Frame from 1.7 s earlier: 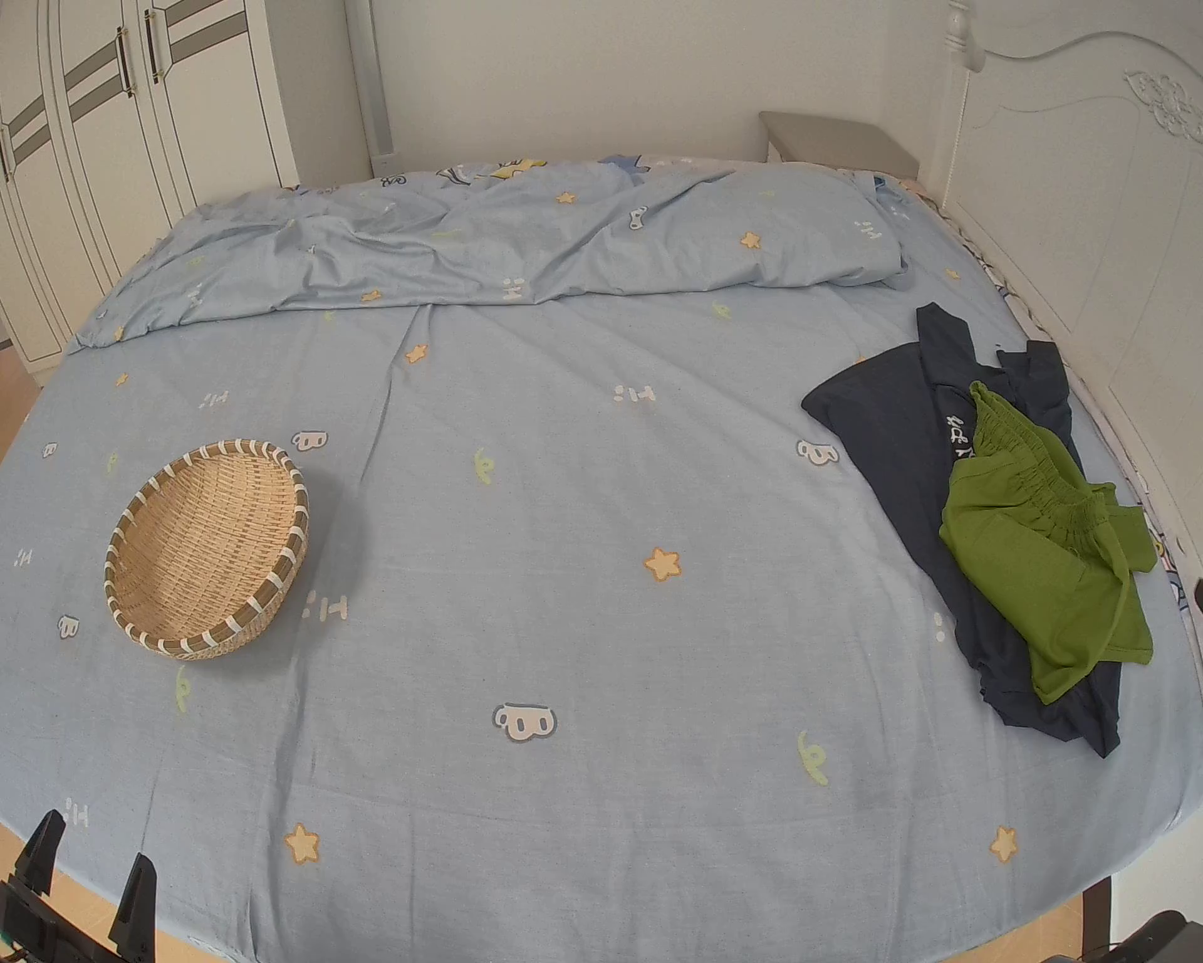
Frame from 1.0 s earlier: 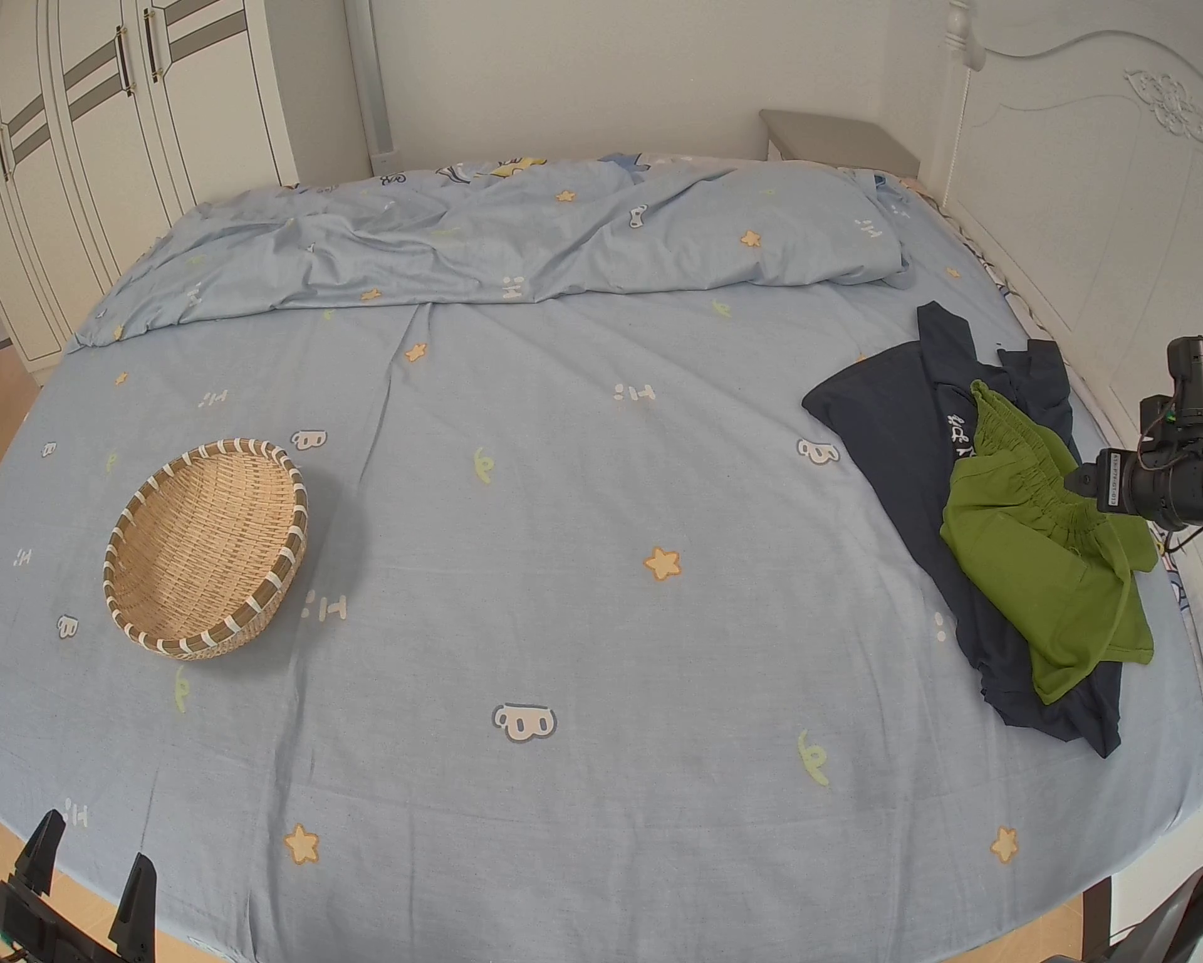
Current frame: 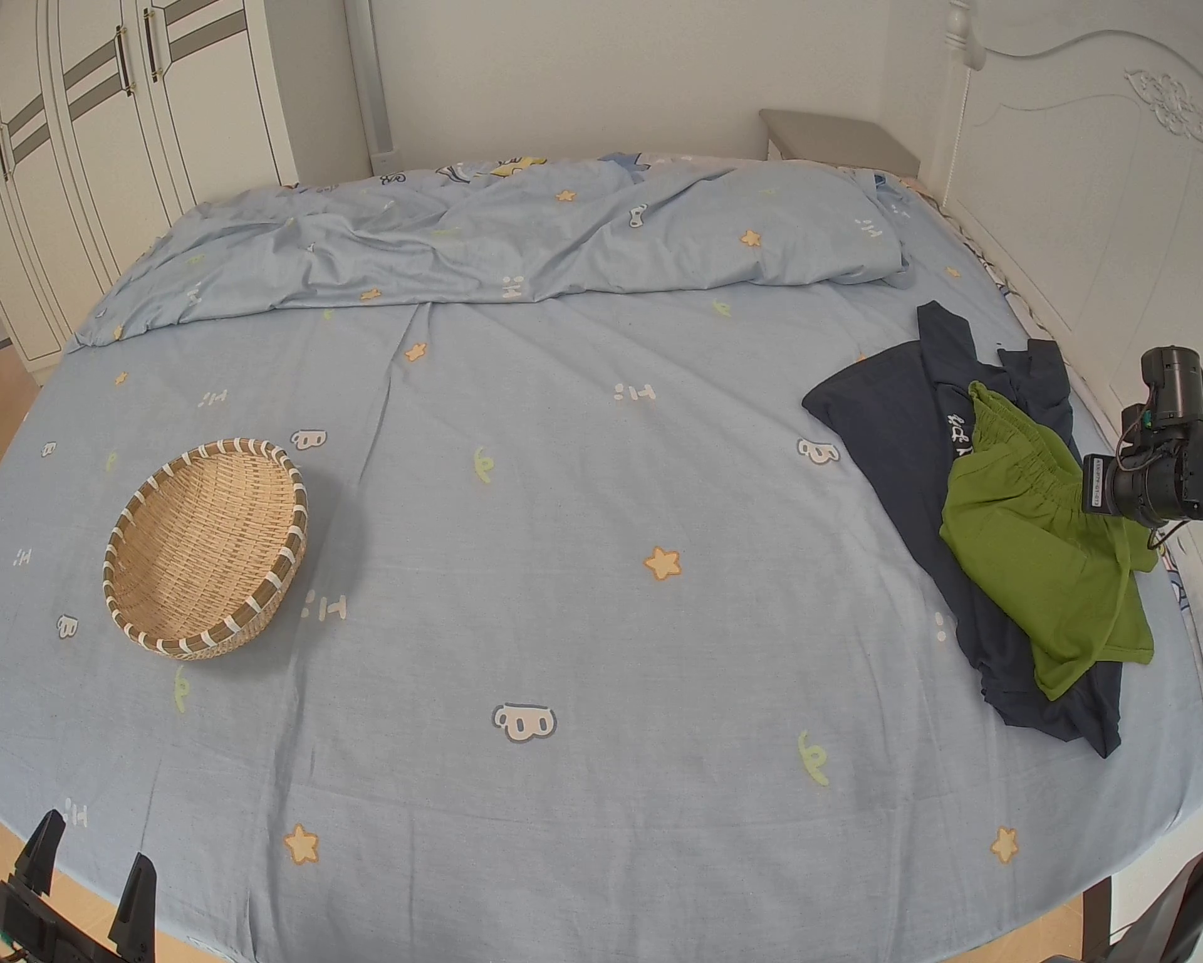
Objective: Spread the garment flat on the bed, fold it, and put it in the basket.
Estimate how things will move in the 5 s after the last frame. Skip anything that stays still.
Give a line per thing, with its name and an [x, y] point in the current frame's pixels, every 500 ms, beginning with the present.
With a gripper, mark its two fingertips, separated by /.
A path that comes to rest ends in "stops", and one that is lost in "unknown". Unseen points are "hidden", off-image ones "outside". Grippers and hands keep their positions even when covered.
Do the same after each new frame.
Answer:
green shorts: [1045, 542] [972, 545] [898, 549] [778, 624] [711, 679] [699, 692] stops
robot's left gripper: [54, 807]/[138, 853] [54, 807]/[138, 853] [54, 807]/[138, 853] [54, 807]/[138, 853] [54, 807]/[138, 853] [55, 807]/[139, 854] [58, 807]/[143, 858] [69, 757]/[123, 818] [267, 793]/[333, 821] [423, 855]/[509, 872] [453, 856]/[524, 858]
robot's right gripper: [1085, 494]/[1093, 495] [993, 463]/[1003, 464] [757, 432]/[772, 432] [456, 522]/[476, 520] [406, 643]/[547, 609] [626, 566]/[751, 559] [977, 540]/[1021, 571] [1011, 547]/[1051, 580] [991, 577]/[1036, 602] [951, 567]/[1002, 585] [943, 579]/[995, 597]

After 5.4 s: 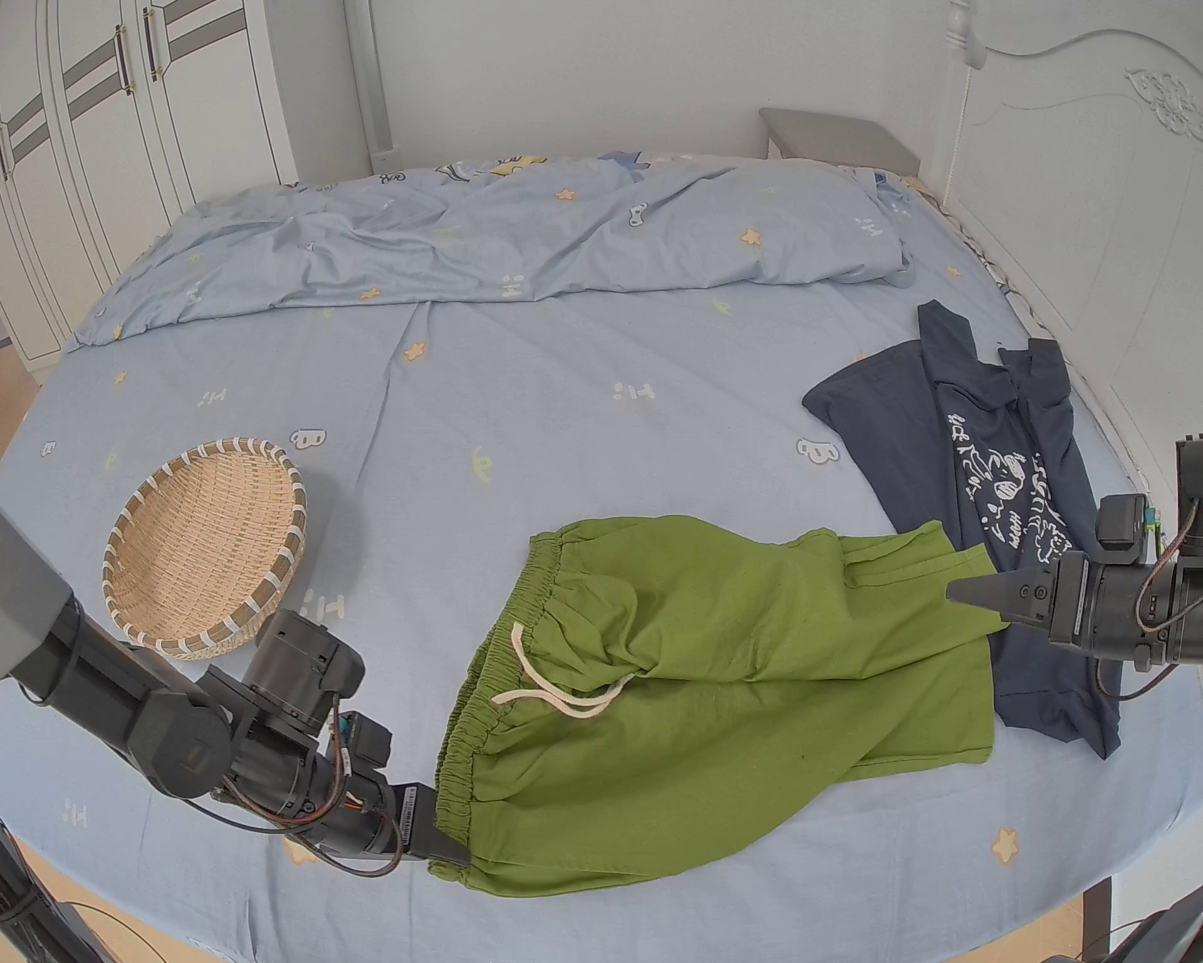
green shorts: [697, 692] [669, 694] [667, 690] [667, 686] [667, 685] [665, 684] [665, 683] [662, 680] [643, 711] [620, 752] [618, 765]
robot's left gripper: [455, 850]/[464, 849] [375, 813]/[381, 811] [370, 787]/[375, 784] [369, 770]/[375, 768] [369, 768]/[375, 766] [367, 767]/[373, 764] [367, 766]/[372, 764] [363, 762]/[369, 759] [315, 771]/[320, 768] [305, 867]/[310, 865] [298, 883]/[304, 882]
robot's right gripper: [944, 593]/[996, 611] [928, 733]/[967, 738] [920, 846]/[962, 831] [910, 821]/[950, 817] [904, 803]/[942, 805] [894, 802]/[930, 807] [893, 793]/[925, 801] [912, 796]/[914, 796] [915, 825]/[918, 826] [912, 849]/[915, 849] [923, 868]/[926, 868]

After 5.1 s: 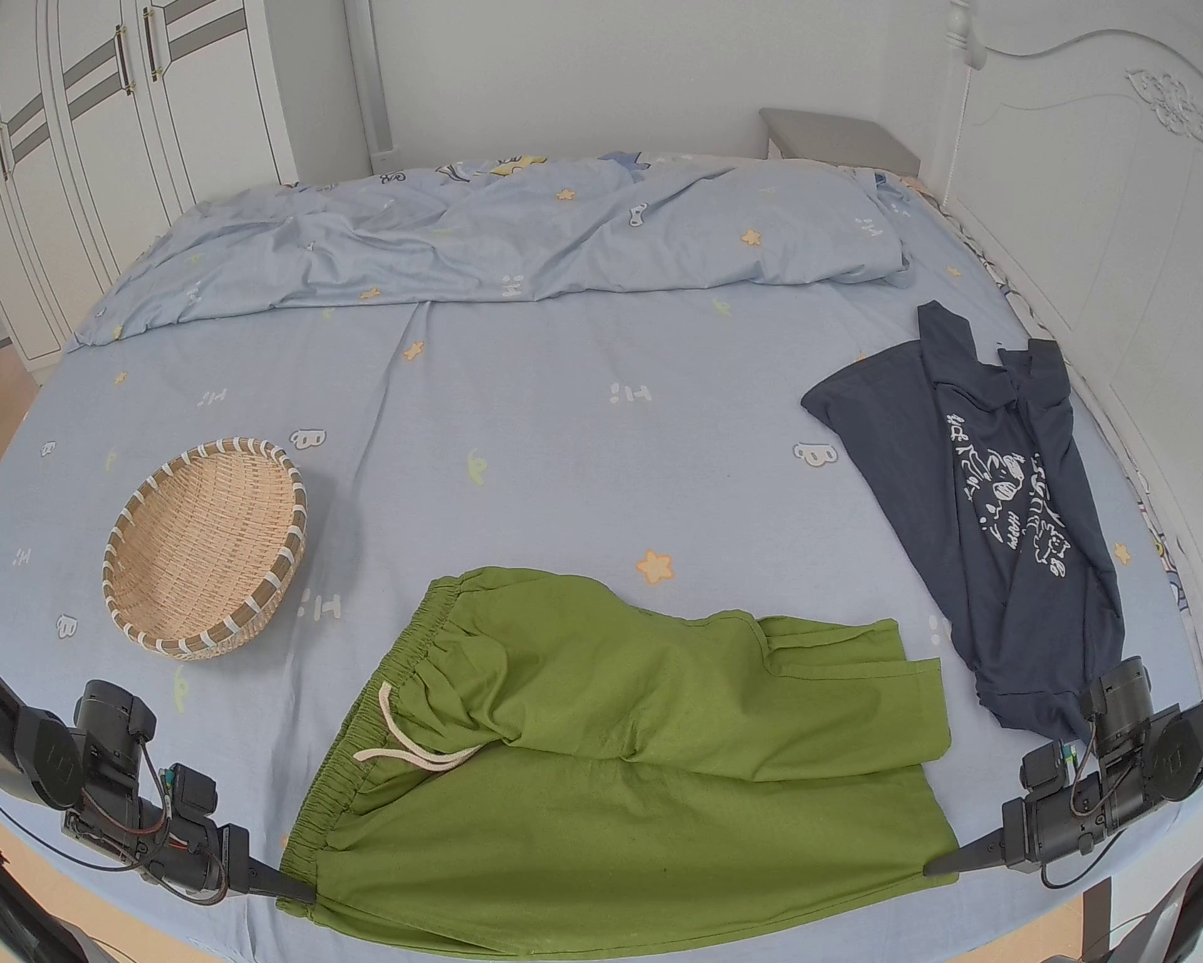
robot's left gripper: [299, 887]/[304, 887] [301, 905]/[314, 904] [282, 904]/[337, 899] [252, 787]/[307, 774] [282, 616]/[340, 581] [345, 567]/[402, 522] [405, 565]/[462, 524] [425, 600]/[482, 562] [457, 601]/[463, 597] [417, 574]/[423, 569] [425, 580]/[431, 575]
robot's right gripper: [924, 869]/[927, 870] [920, 876]/[923, 876] [904, 857]/[940, 861] [925, 751]/[960, 751] [949, 615]/[983, 618] [945, 553]/[982, 559] [936, 563]/[974, 567] [935, 564]/[973, 568] [936, 562]/[974, 566] [933, 568]/[971, 573] [915, 624]/[955, 631]

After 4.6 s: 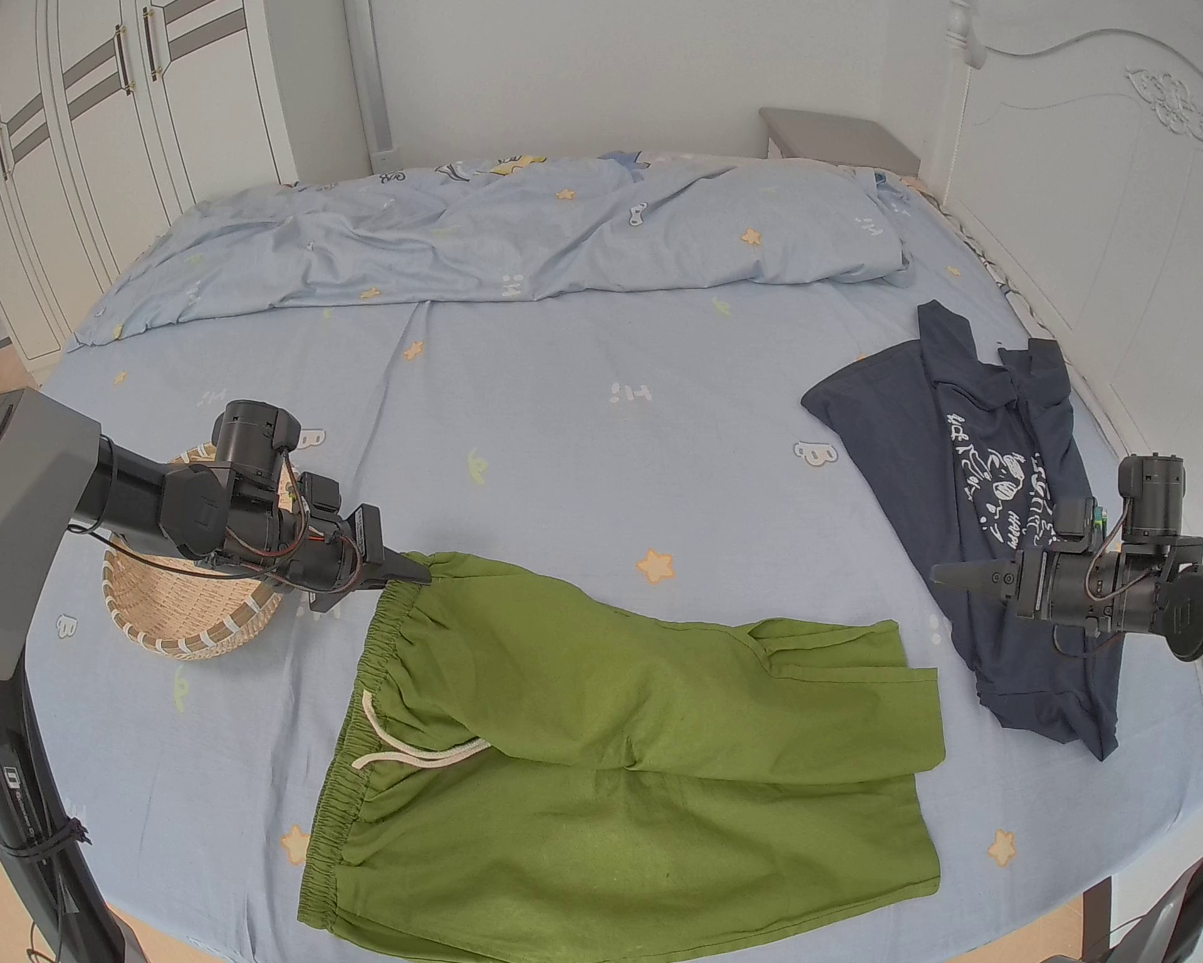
green shorts: [613, 769] [613, 769] [613, 769] [613, 768] [614, 761] [618, 727] [622, 693] [623, 671] stops
robot's left gripper: [416, 575]/[422, 571] [422, 577]/[428, 572] [416, 571]/[422, 567] [415, 570]/[421, 566] [414, 571]/[420, 567] [391, 569]/[397, 565] [360, 538]/[367, 534] [347, 509]/[353, 506] [350, 498]/[356, 495] [352, 492]/[358, 489] [351, 492]/[361, 486]
robot's right gripper: [929, 576]/[968, 582] [910, 630]/[950, 637] [883, 672]/[924, 674] [890, 682]/[915, 683] [909, 673]/[912, 674] [926, 566]/[929, 566] [909, 436]/[913, 437] [866, 375]/[869, 375] [839, 365]/[843, 366] [829, 377]/[833, 378] [829, 393]/[833, 394]

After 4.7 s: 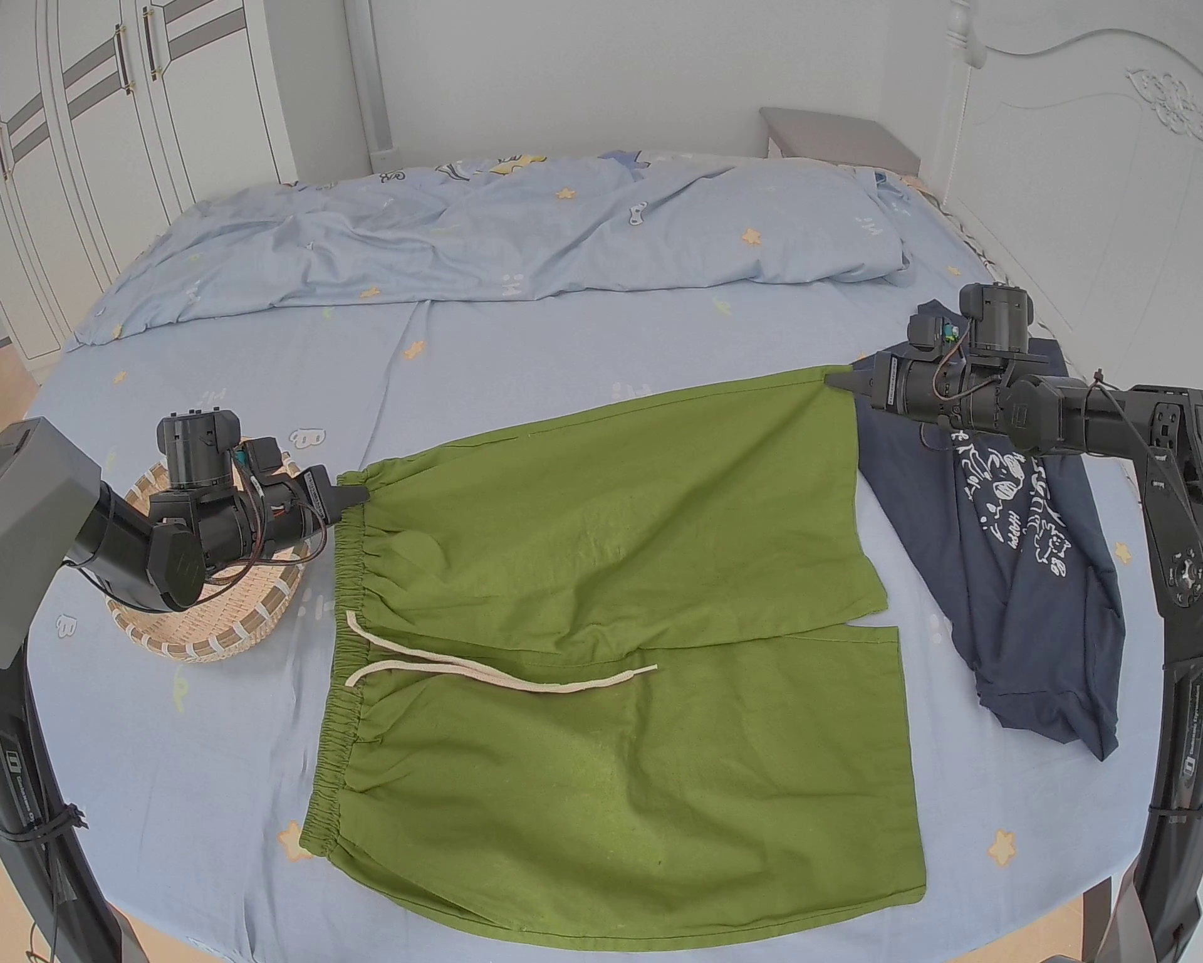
green shorts: [618, 664] [618, 673] [617, 681] stops
robot's left gripper: [352, 491]/[358, 488] [337, 498]/[383, 475] [340, 479]/[396, 448] [330, 543]/[383, 499] [311, 783]/[356, 752] [291, 852]/[341, 847] [294, 852]/[344, 843] [308, 839]/[357, 826] [330, 830]/[336, 829] [325, 844]/[330, 844] [319, 846]/[324, 846]
robot's right gripper: [829, 383]/[832, 384] [819, 394]/[840, 398] [814, 390]/[861, 403] [862, 477]/[910, 496] [918, 656]/[961, 662] [930, 689]/[970, 686] [930, 693]/[969, 690] [930, 694]/[969, 691] [929, 695]/[969, 692] [923, 790]/[965, 780] [886, 914]/[931, 890]

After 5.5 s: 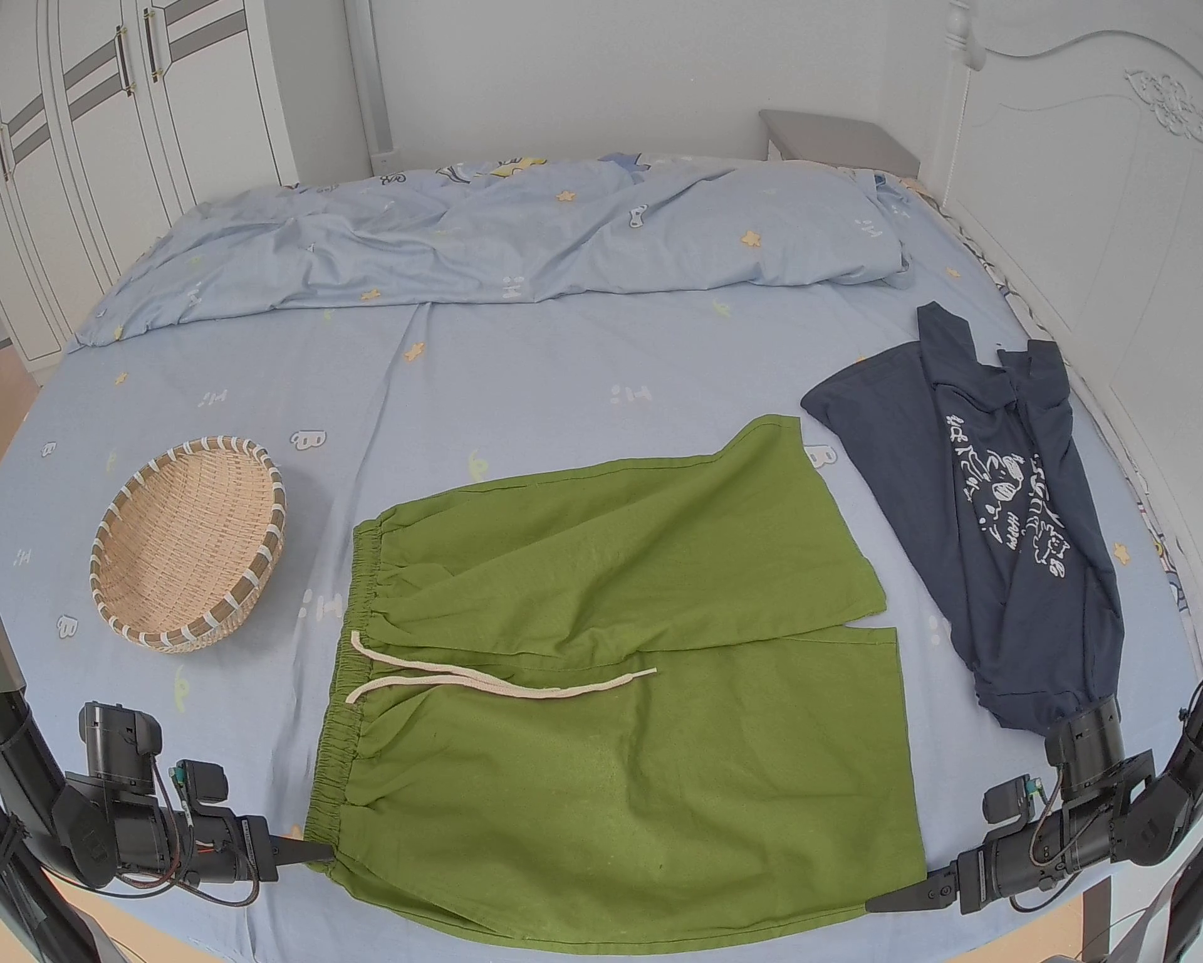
green shorts: [615, 690] [615, 690] [616, 695] [618, 702] [620, 712] [618, 725] [621, 690] [625, 631] [627, 602] [626, 584] [620, 574]
robot's left gripper: [319, 846]/[325, 846] [319, 846]/[325, 846] [319, 846]/[324, 846] [312, 846]/[317, 845] [313, 892]/[319, 892] [306, 910]/[312, 910] [295, 828]/[300, 824] [283, 690]/[288, 683] [293, 606]/[299, 599] [303, 595]/[308, 588] [304, 578]/[309, 571]
robot's right gripper: [863, 908]/[910, 886] [859, 916]/[906, 895] [881, 908]/[888, 904] [900, 917]/[905, 916] [909, 953]/[914, 951] [917, 956]/[921, 954] [922, 807]/[926, 805] [903, 569]/[907, 570] [862, 479]/[866, 481] [845, 418]/[849, 420] [830, 395]/[835, 397]

